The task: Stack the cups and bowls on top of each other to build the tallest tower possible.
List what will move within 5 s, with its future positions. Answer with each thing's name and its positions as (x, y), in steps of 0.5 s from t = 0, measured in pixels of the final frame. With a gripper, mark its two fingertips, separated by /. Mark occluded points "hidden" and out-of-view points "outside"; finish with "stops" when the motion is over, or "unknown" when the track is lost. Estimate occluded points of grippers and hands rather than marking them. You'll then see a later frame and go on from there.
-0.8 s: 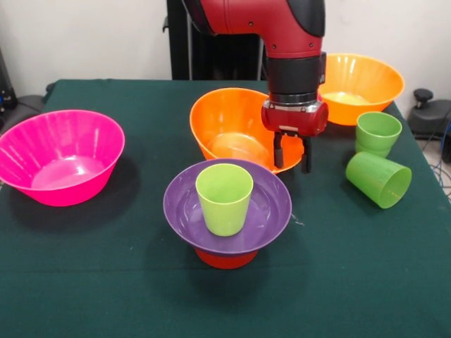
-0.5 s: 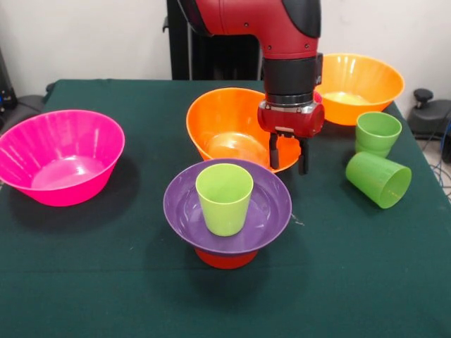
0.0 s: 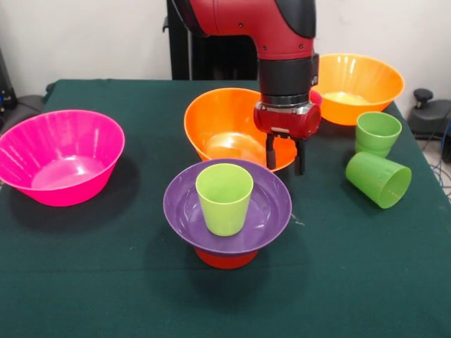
orange bowl: (242, 131) (240, 132) (235, 136) (230, 130) (230, 127) (230, 123) (252, 89) (242, 58) (229, 44) (210, 35) (157, 30)
purple cup: (302, 115) (302, 115) (302, 115) (302, 115) (302, 115) (302, 115) (315, 115) (324, 142) (304, 150) (285, 151) (283, 151)
gripper: (295, 175)/(275, 170) (293, 174)/(273, 170) (288, 164)/(277, 161) (283, 142)/(277, 141) (280, 132)/(278, 132) (278, 124)/(277, 124) (276, 92)/(276, 92) (272, 55)/(272, 55) (271, 45)/(271, 45) (253, 39)/(253, 39) (203, 36)/(203, 36)

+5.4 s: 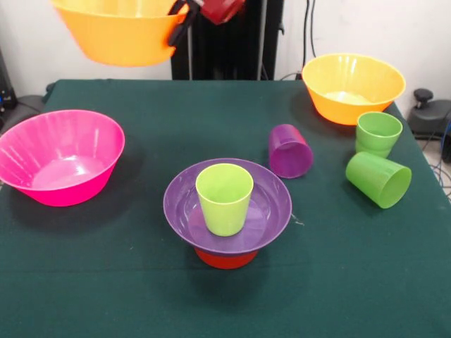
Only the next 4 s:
orange bowl: (121, 27) (110, 58) (136, 99) (172, 131) (186, 142) (180, 145) (176, 146) stops
purple cup: (290, 151) (307, 150) (312, 149) (306, 150) (300, 151) stops
gripper: (166, 42)/(166, 42) (152, 64)/(152, 64) (159, 106)/(159, 106) (190, 119)/(185, 115) (250, 95)/(232, 80) (264, 92)/(246, 77) (250, 116)/(228, 103) (199, 106)/(176, 94) (157, 101)/(137, 89)

